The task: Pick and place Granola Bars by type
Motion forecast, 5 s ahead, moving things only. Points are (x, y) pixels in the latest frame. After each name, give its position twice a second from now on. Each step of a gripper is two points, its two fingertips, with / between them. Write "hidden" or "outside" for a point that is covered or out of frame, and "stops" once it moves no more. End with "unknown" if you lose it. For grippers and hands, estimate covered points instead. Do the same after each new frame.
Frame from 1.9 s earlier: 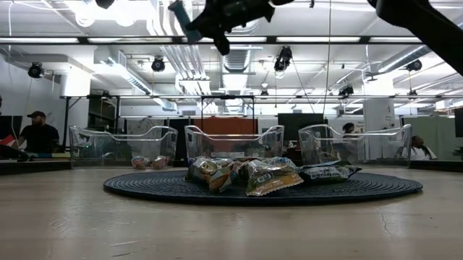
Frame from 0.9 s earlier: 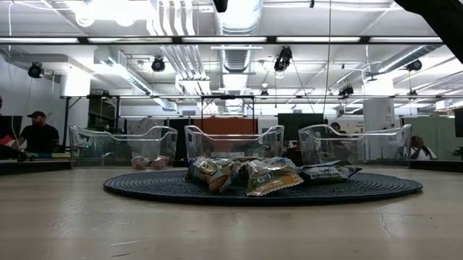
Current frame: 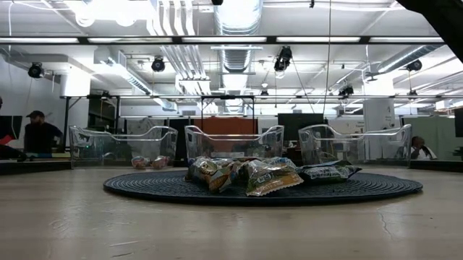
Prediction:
light blue granola bar: hidden hidden hidden hidden hidden hidden (166, 30) (154, 66) (143, 103) (142, 116) (146, 140)
robot's left gripper: outside outside outside outside outside outside (167, 29)/(170, 27) (153, 73)/(156, 72) (143, 105)/(146, 104) (142, 118)/(145, 118) (142, 121)/(146, 121)
robot's right gripper: outside outside outside outside outside outside outside/(212, 4) outside/(215, 11) stops

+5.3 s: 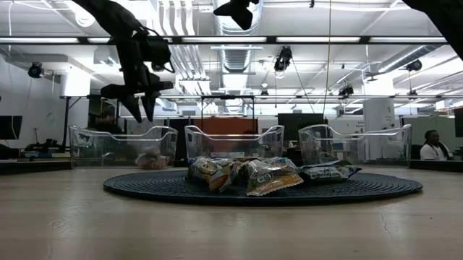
robot's left gripper: (140, 121)/(149, 120) (144, 121)/(154, 118) (157, 101)/(157, 101) (177, 42)/(177, 42) (183, 19)/(183, 19) (185, 12)/(185, 12) (185, 6)/(185, 6) outside outside outside outside
robot's right gripper: outside/(215, 12) outside/(218, 14) outside/(221, 13) outside/(227, 2) outside outside outside outside stops

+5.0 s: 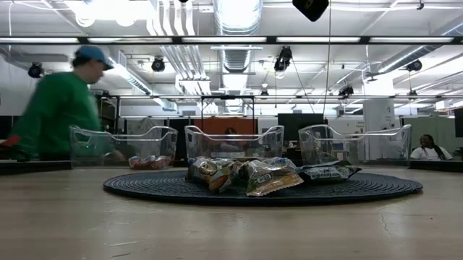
orange and teal granola bar: (211, 174) (211, 174) (211, 174) (211, 174) (211, 174) (211, 174) (209, 173) (207, 172) (197, 172) (196, 171) (206, 157)
robot's left gripper: outside (216, 7)/outside (228, 35)/(213, 21) (231, 75)/(211, 70) (213, 117)/(184, 119) (206, 145)/(174, 149) (203, 154)/(169, 158) (203, 168)/(171, 174) (198, 169)/(174, 173) (192, 170)/(180, 172) (189, 170)/(180, 172)

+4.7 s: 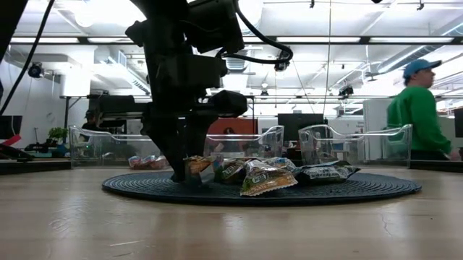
orange and teal granola bar: (197, 170) (212, 148) (229, 124) (252, 92) (274, 61) (288, 39) (297, 24) hidden hidden hidden hidden
robot's left gripper: (190, 170)/(181, 172) (193, 164)/(184, 165) (217, 121)/(210, 122) (242, 82)/(238, 82) (261, 66)/(259, 67) (278, 49)/(278, 49) (287, 34)/(288, 32) outside outside outside outside

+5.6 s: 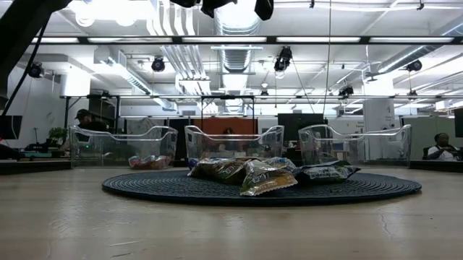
orange and teal granola bar: hidden hidden hidden (304, 7) (308, 31) (311, 47) (315, 51) (315, 61) (318, 82) (321, 105) (323, 123)
robot's left gripper: outside outside (283, 4)/outside (261, 25)/(260, 12) (242, 34)/(243, 22) (227, 29)/(228, 17) (208, 15)/(209, 2) (189, 11)/outside (184, 8)/outside stops
robot's right gripper: outside outside outside (299, 6)/(299, 7) (307, 37)/(308, 38) (304, 49)/(305, 49) (310, 53)/(311, 53) (309, 63)/(310, 64) (314, 87)/(315, 87) (315, 110)/(317, 111) (317, 125)/(318, 126)

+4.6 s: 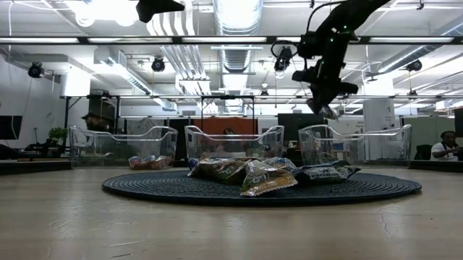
orange and teal granola bar: (322, 109) (323, 126) (325, 129) (329, 135) (326, 140) (324, 154) (325, 157) stops
robot's left gripper: (184, 8)/outside (184, 9)/outside (184, 9)/outside (184, 9)/outside (184, 9)/outside (183, 9)/outside (183, 8)/outside (184, 8)/outside outside outside outside
robot's right gripper: (316, 114)/(317, 114) (317, 128)/(318, 128) (319, 130)/(321, 130) (325, 137)/(326, 137) (319, 136)/(321, 136) (311, 134)/(318, 136) (300, 109)/(306, 112) (280, 45)/(282, 50) (274, 15)/(274, 19) (275, 9)/(274, 13) (275, 5)/(275, 7)

